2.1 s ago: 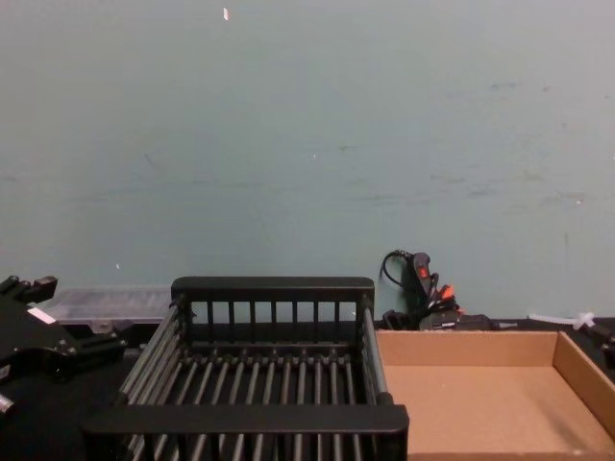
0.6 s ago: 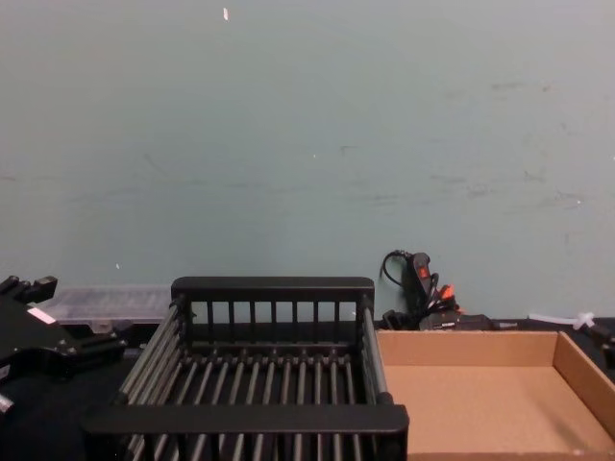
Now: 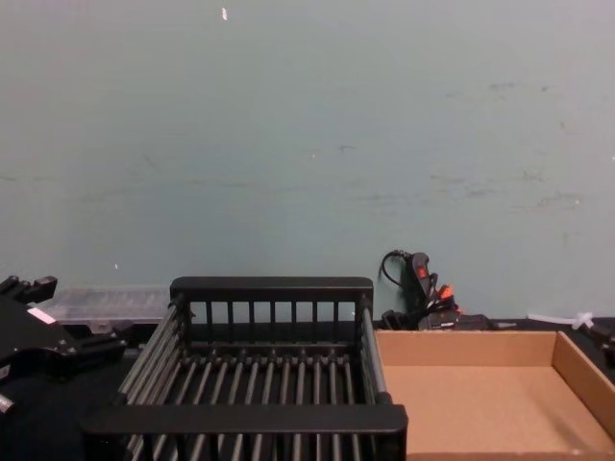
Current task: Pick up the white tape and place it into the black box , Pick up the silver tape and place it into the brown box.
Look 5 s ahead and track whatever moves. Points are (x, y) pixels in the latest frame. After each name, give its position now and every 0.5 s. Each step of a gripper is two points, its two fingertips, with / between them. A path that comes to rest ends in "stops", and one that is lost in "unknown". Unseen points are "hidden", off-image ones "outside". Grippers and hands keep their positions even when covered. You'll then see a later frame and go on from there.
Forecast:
right gripper: (589, 333)/(613, 307) (586, 331)/(613, 305) (591, 366)/(613, 341) (600, 424)/(613, 399) outside outside outside outside outside outside outside

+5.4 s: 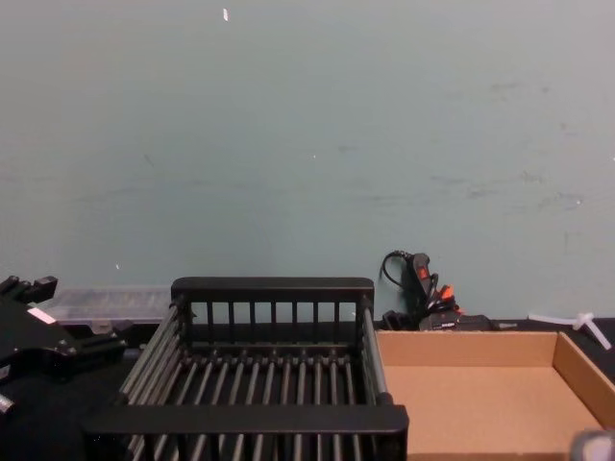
silver tape roll: (603, 455) (561, 348) (516, 298) (495, 343) (492, 383) (493, 398) stops
right gripper: outside (576, 321)/(591, 309) (529, 275)/(544, 266) (504, 319)/(519, 312) (495, 336)/(515, 327) (486, 343)/(523, 326) (474, 347)/(536, 320) (472, 343)/(539, 314) (477, 351)/(543, 318) outside outside

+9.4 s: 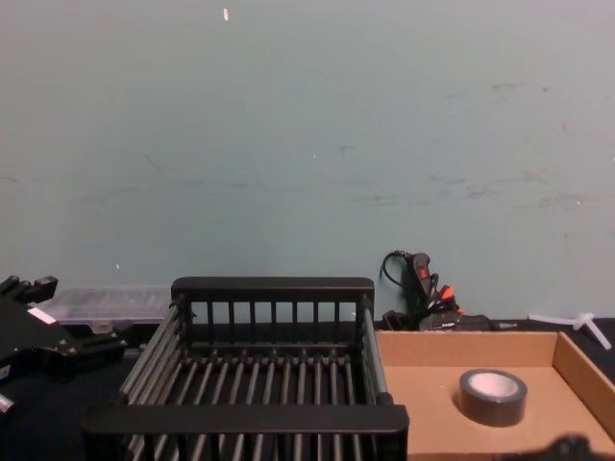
white tape roll: hidden (391, 334) (359, 293) (308, 274) (278, 313) (275, 357) (281, 406) stops
right gripper: outside (412, 297)/(427, 286) (383, 262)/(397, 253) (334, 250)/(348, 243) (305, 289)/(318, 282) (296, 311)/(313, 302) (287, 314)/(321, 297) (274, 320)/(334, 293) (270, 320)/(338, 291) (294, 286)/(362, 261) (406, 257)/(476, 236)

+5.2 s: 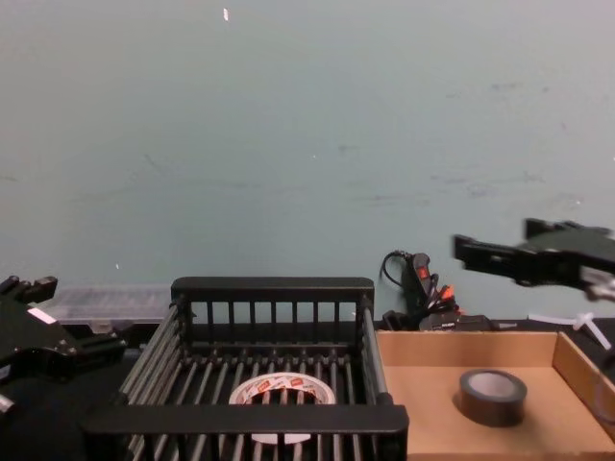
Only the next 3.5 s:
right gripper: (457, 248)/(529, 229) (521, 303)/(596, 281) (534, 338)/(610, 315) stops

